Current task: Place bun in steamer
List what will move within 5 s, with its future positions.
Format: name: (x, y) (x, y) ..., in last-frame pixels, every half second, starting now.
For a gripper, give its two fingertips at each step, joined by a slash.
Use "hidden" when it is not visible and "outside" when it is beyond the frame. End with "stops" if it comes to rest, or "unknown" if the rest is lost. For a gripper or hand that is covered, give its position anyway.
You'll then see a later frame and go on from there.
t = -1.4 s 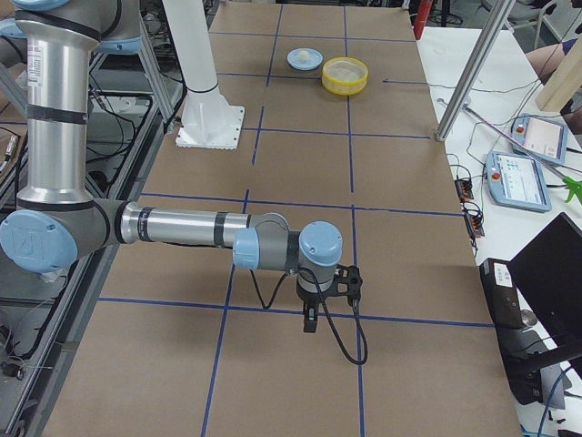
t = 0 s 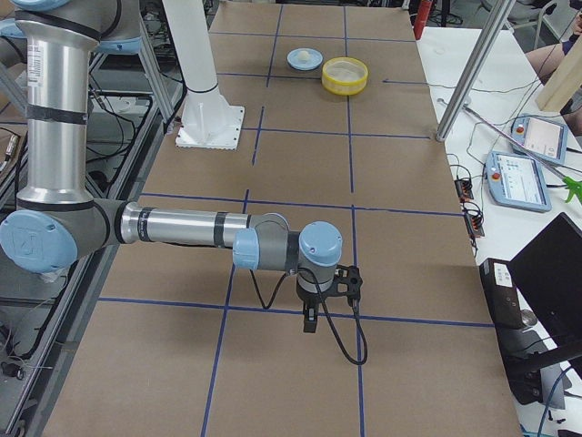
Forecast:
white bun: (304, 56) (304, 56) (304, 56) (304, 56) (304, 56) (304, 56) (308, 54) (327, 48) (340, 51) (345, 65) (345, 70)
right gripper: outside outside (309, 37)/(309, 33) (300, 51)/(301, 46) (298, 58)/(298, 53) (300, 59)/(300, 55) (306, 58)/(306, 54) (326, 52)/(326, 48) (339, 55)/(339, 51) (344, 68)/(344, 65) (344, 74)/(344, 70)

